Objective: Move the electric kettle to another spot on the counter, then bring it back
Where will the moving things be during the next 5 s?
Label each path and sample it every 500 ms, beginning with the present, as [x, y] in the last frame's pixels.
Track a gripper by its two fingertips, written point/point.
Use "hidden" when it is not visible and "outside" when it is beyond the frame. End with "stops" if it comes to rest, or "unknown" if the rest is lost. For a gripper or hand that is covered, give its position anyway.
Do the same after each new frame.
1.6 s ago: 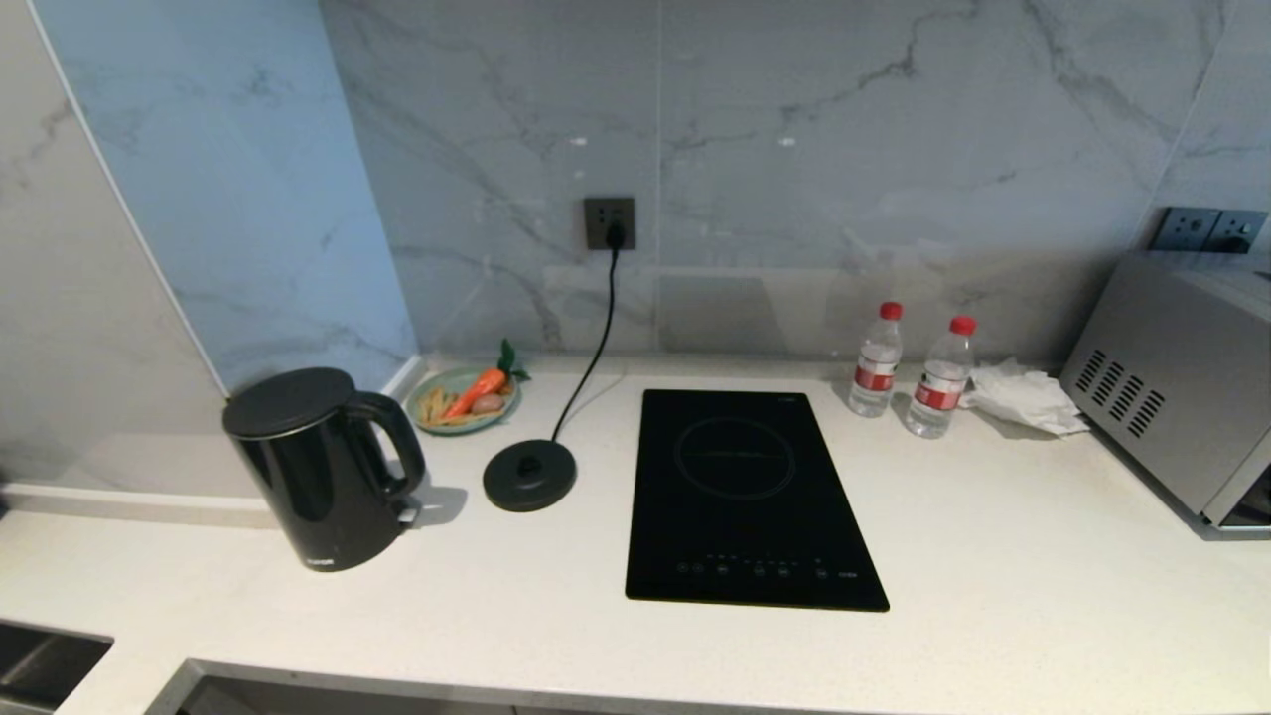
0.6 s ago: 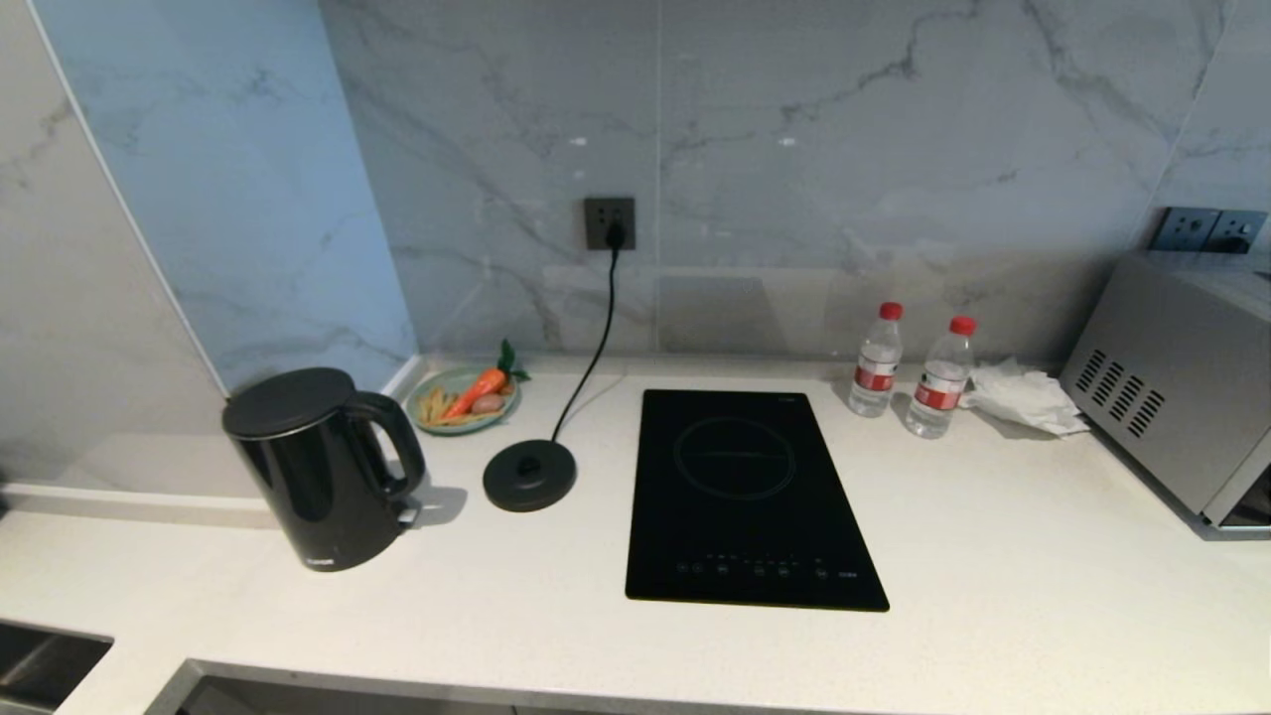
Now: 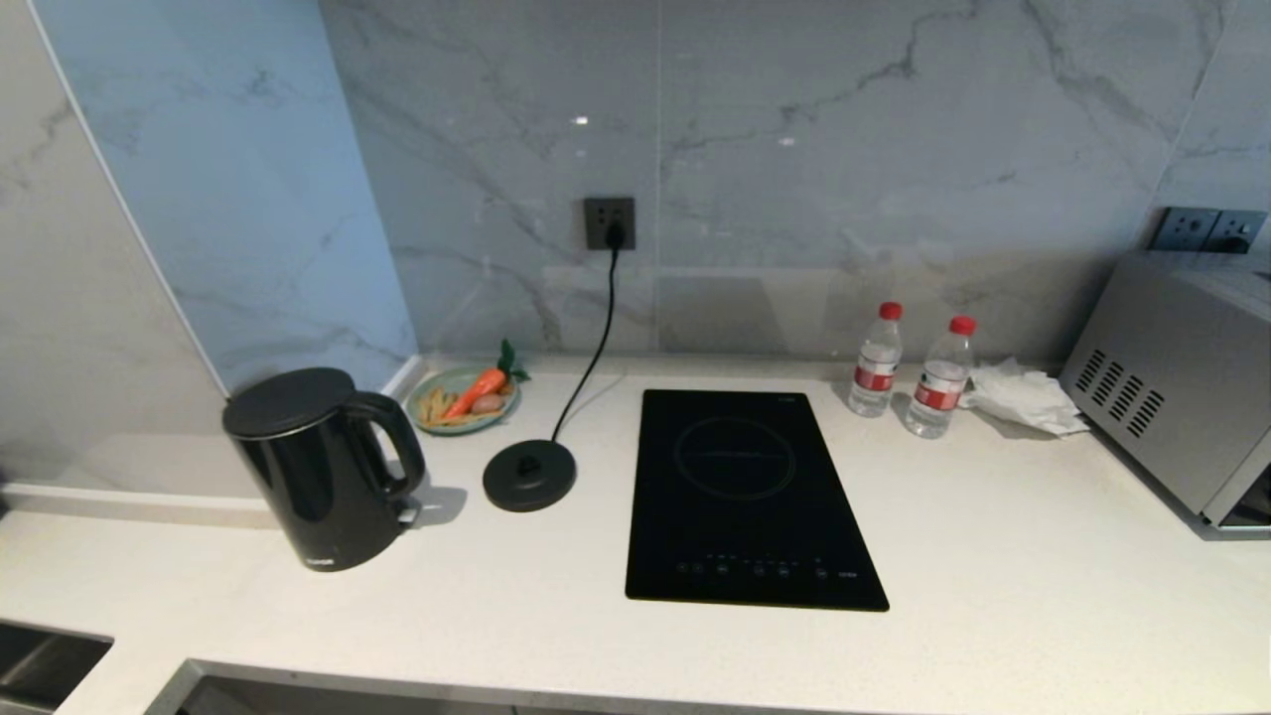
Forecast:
robot's left gripper: outside [98, 589]/[103, 590] [264, 477]/[268, 477] [387, 470]/[391, 470] [436, 475]/[439, 475] [420, 461]/[423, 461] [435, 458]/[438, 457] [417, 449]/[470, 446] [385, 457]/[461, 451] [385, 441]/[468, 435] [394, 428]/[477, 424]

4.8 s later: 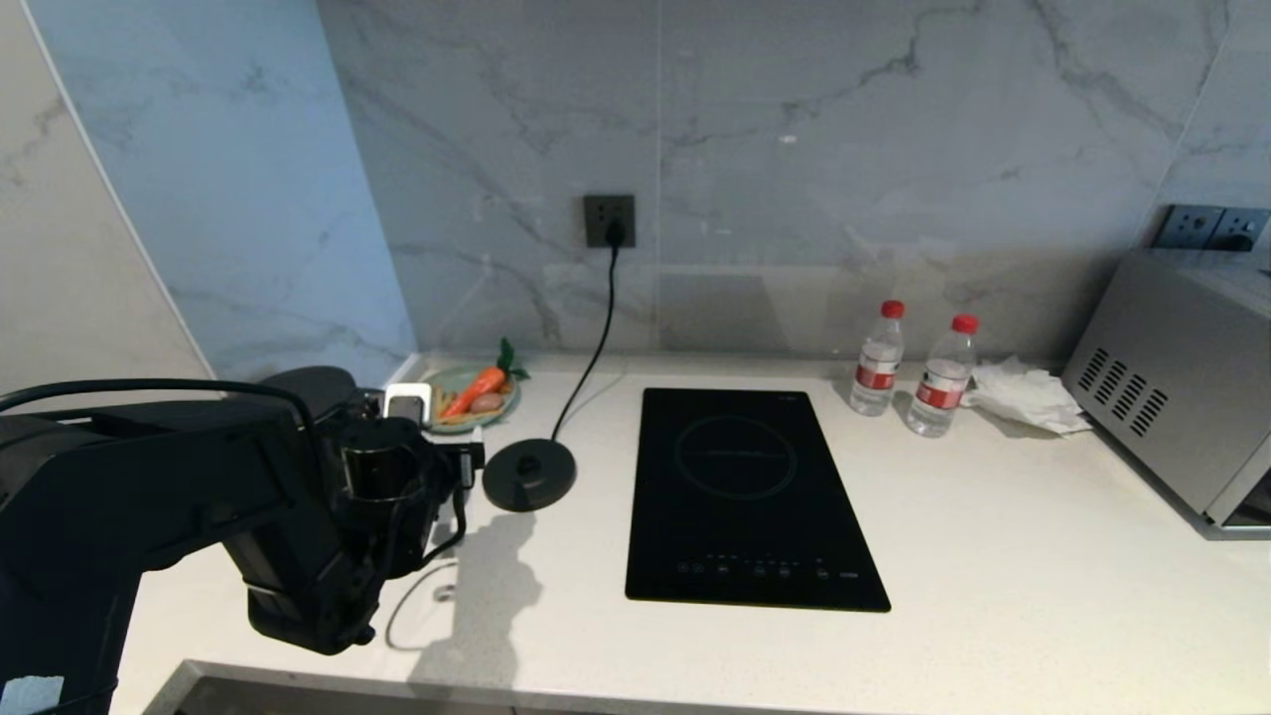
black electric kettle: [326, 469] [327, 468] [329, 467] [330, 466] [330, 464] [330, 462] [341, 450] [366, 432] [407, 424] [448, 417] [482, 413]
robot's left gripper: [392, 430]/[476, 426] [390, 427]/[473, 424] [391, 418]/[473, 413] [391, 408]/[472, 403] [390, 400]/[451, 395] [407, 400]/[428, 398] [418, 380]/[440, 379] [430, 354]/[453, 353] [472, 345]/[495, 344] [505, 339]/[527, 338] [554, 332]/[576, 332]

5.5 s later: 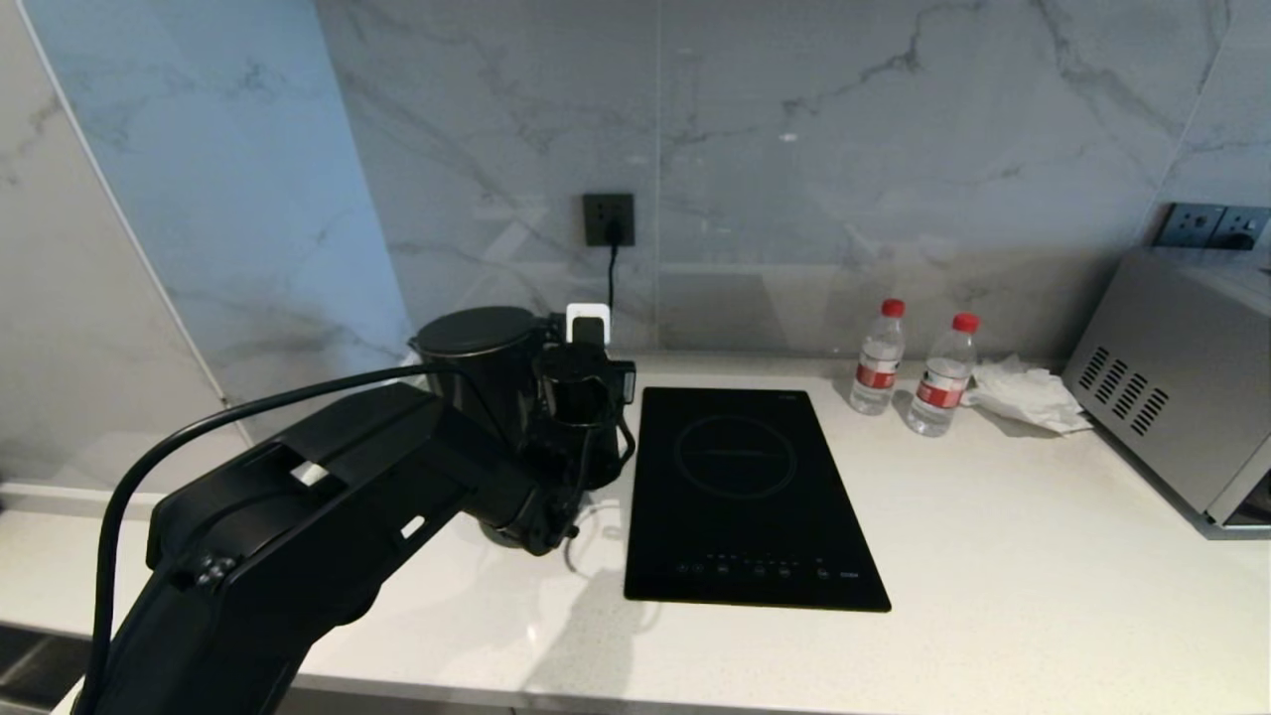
black electric kettle: [506, 413] [505, 411] [504, 422] [503, 436] [509, 439] [518, 439] [520, 439] [521, 440] [529, 442] [527, 445] [518, 448]
robot's left gripper: [570, 335]/[591, 335] [569, 338]/[591, 338] [562, 351]/[584, 351] [560, 361]/[582, 361] [571, 369]/[593, 370] [574, 380]/[595, 380] [577, 380]/[597, 380] [574, 385]/[594, 384] [591, 381]/[611, 381] [589, 385]/[609, 385] [578, 390]/[597, 390]

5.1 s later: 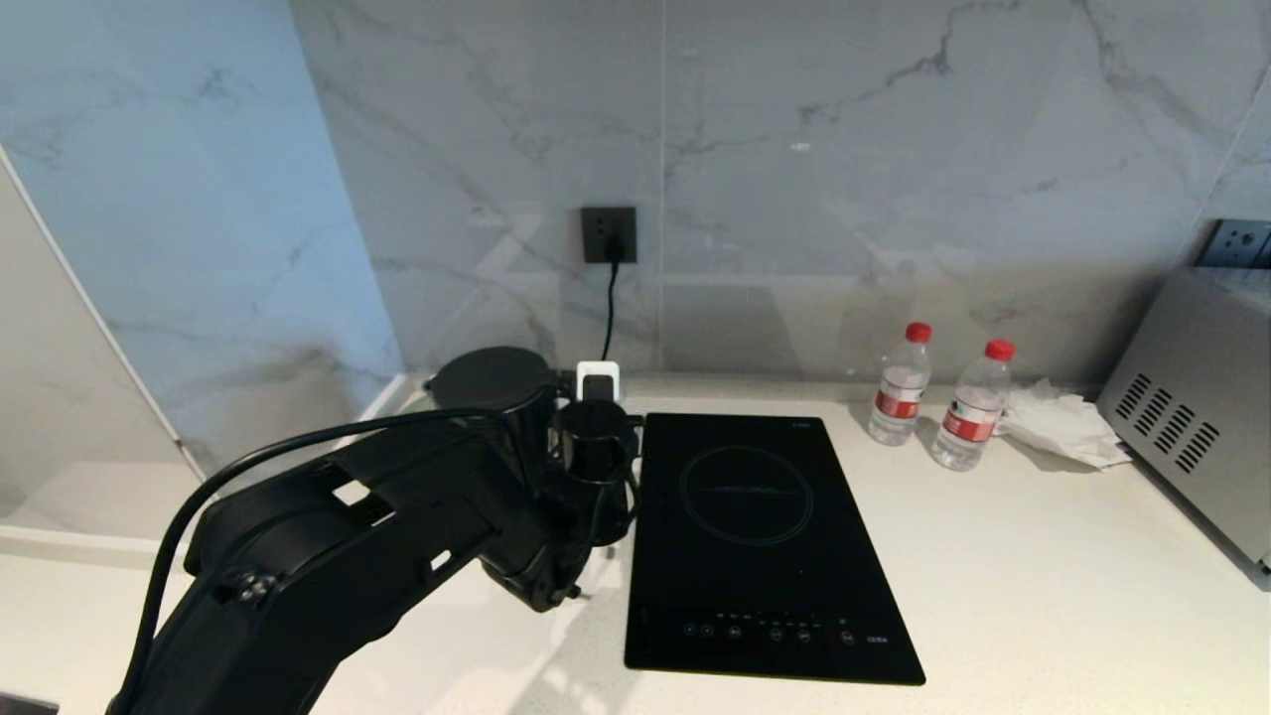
robot's left gripper: [576, 394]/[596, 393] [575, 397]/[595, 396] [563, 408]/[606, 408] [554, 408]/[621, 408] [546, 423]/[621, 428] [549, 439]/[630, 444] [545, 463]/[632, 471] [571, 535]/[659, 558] [595, 524]/[679, 548] [616, 519]/[698, 542] [620, 505]/[699, 524]

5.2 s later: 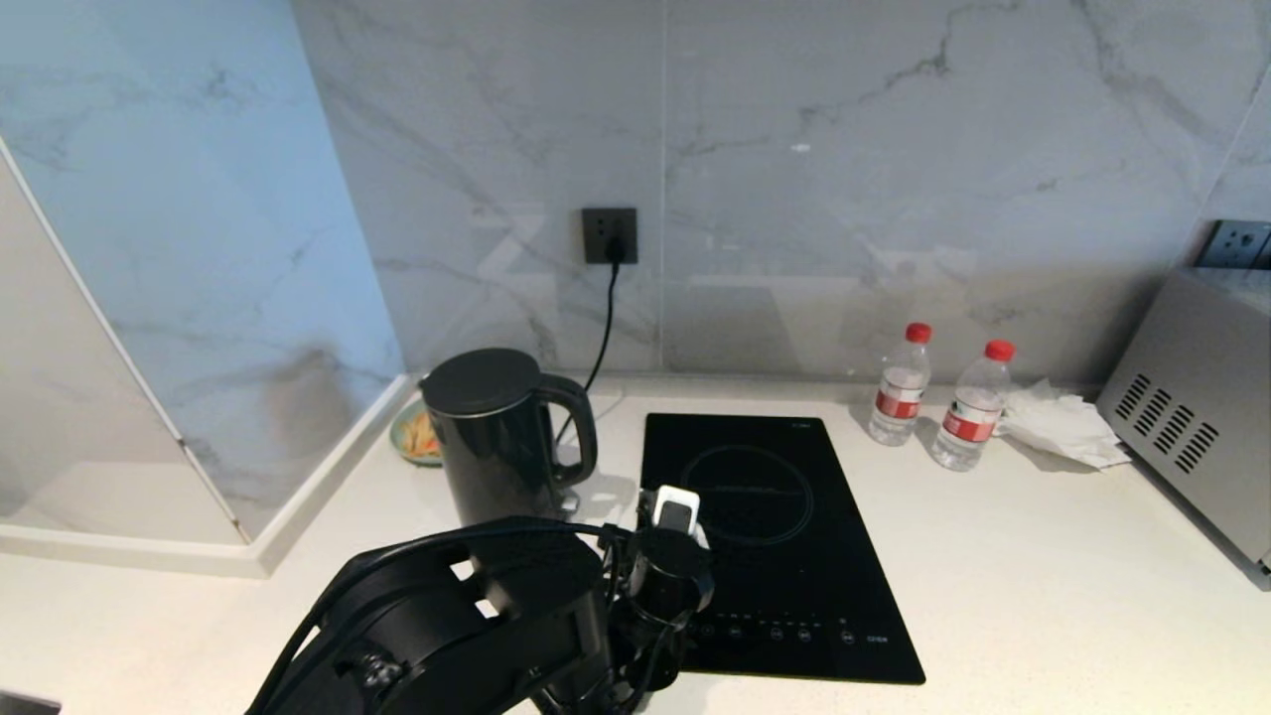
robot's left gripper: [617, 503]/[695, 521] [600, 490]/[675, 505] [594, 489]/[668, 504] [590, 496]/[665, 509] [587, 508]/[664, 517] [613, 533]/[697, 537] [616, 538]/[701, 529] [619, 531]/[705, 524] [623, 516]/[708, 526] [635, 522]/[717, 534] [622, 491]/[703, 488]

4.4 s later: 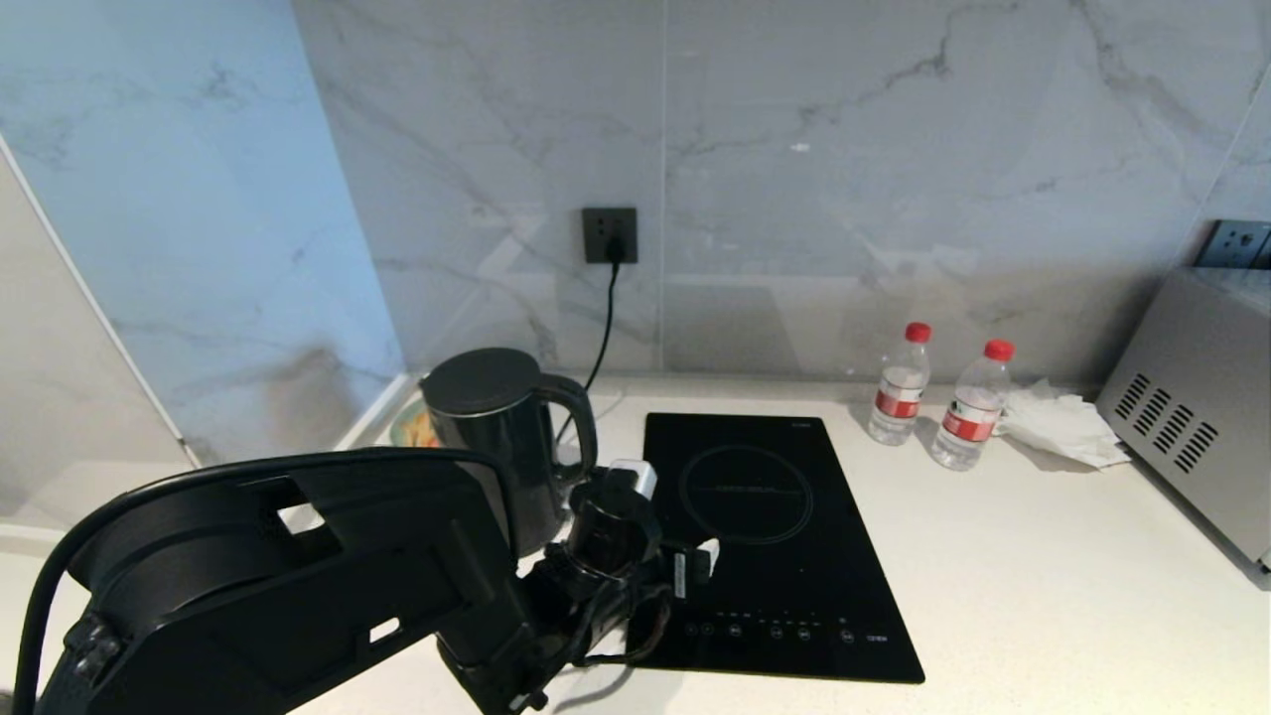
robot's left gripper: [635, 522]/[717, 534] [620, 490]/[701, 489] [616, 487]/[695, 481] [611, 490]/[686, 476] [597, 481]/[670, 464] [580, 475]/[650, 455] [574, 477]/[644, 456] [568, 482]/[639, 462] [568, 485]/[639, 466] [578, 489]/[651, 472] [579, 505]/[654, 496]

